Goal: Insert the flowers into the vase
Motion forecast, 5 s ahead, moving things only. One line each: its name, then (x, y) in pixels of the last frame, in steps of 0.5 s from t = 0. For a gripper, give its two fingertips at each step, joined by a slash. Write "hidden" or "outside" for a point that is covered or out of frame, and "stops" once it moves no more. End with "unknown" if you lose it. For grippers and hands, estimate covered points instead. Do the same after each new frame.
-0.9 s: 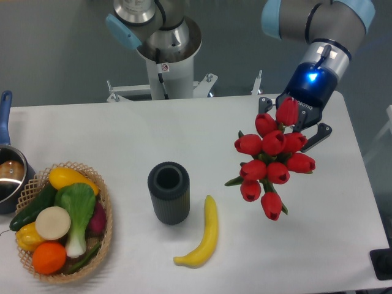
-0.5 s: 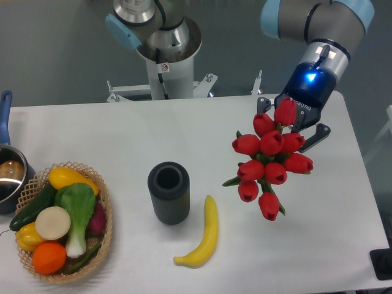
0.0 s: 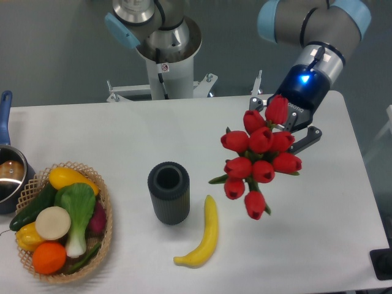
red tulip bouquet: (258, 156) (219, 151) (199, 141) (179, 131) (166, 127) (165, 131) (165, 141) (166, 149) (166, 155) (167, 159) (167, 161)
gripper: (266, 166)/(249, 157) (230, 167)/(214, 156) (201, 154)/(187, 140) (181, 149)/(168, 136) (174, 148)/(161, 135) (173, 153)/(161, 140) (171, 159)/(159, 147) (174, 171)/(163, 160) (174, 174)/(163, 163) (173, 174)/(162, 163) (176, 177)/(163, 164)

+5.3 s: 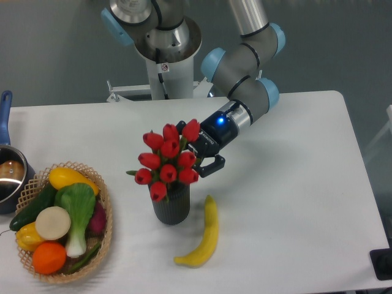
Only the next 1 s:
red tulip bouquet: (167, 162) (164, 173) (164, 173)
gripper: (182, 179)/(161, 159) (189, 178)/(162, 153) (221, 160)/(190, 141)

